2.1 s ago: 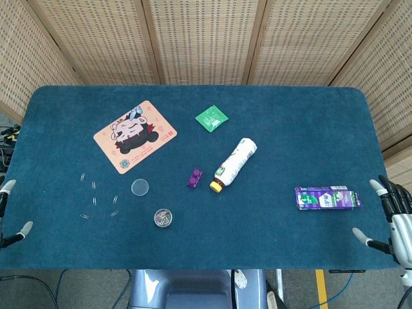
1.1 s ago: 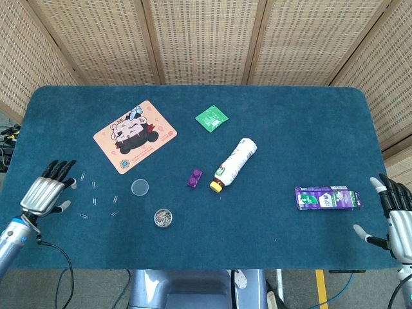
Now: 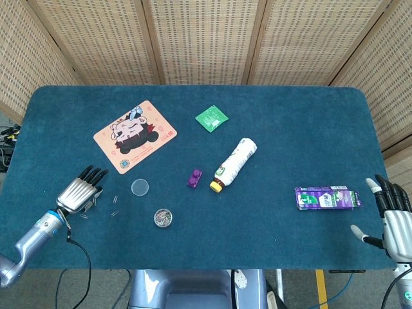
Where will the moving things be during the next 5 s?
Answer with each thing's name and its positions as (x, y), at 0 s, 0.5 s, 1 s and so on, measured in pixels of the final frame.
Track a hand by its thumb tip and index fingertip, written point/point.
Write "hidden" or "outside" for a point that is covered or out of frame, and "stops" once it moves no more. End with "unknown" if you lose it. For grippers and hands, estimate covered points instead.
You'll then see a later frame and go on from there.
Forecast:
silver paper clip: (95, 201) (95, 201) (95, 201) (95, 201) (106, 196) (133, 199) hidden hidden (164, 218) stops
left robot hand: (91, 203)/(95, 198) (94, 203)/(97, 198) (94, 203)/(96, 200) (93, 203)/(95, 200) (104, 197)/(106, 194) (136, 203)/(138, 200) (159, 216)/(161, 213) (160, 219)/(171, 208) (158, 221)/(183, 194) (117, 210)/(121, 203) (80, 220)/(81, 216)
right robot hand: (352, 227)/(368, 180) (353, 227)/(368, 180) (353, 227)/(368, 180) (353, 227)/(369, 180) (354, 227)/(371, 179) (356, 227)/(373, 179) (357, 227)/(375, 179) (358, 227)/(376, 179) (358, 227)/(376, 179) (356, 227)/(374, 180) (355, 229)/(372, 180)

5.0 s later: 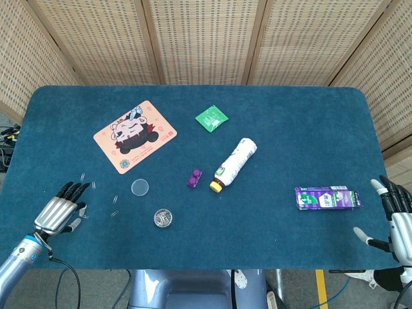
silver paper clip: (84, 216) (84, 216) (84, 216) (84, 216) (84, 216) (84, 217) (85, 216) (93, 209) (124, 205) (157, 214) (161, 217)
left robot hand: (80, 220)/(81, 216) (72, 219)/(74, 213) (72, 219)/(75, 210) (77, 220)/(80, 212) (80, 219)/(82, 213) (83, 218)/(84, 215) (84, 216)/(85, 214) (92, 209)/(93, 207) (122, 205)/(124, 202) (155, 214)/(156, 212) (158, 218)/(161, 211)

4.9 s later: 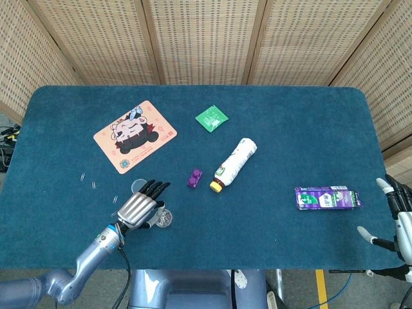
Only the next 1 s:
left robot hand: (158, 216)/(160, 214) (156, 226)/(168, 201) (102, 203)/(100, 156)

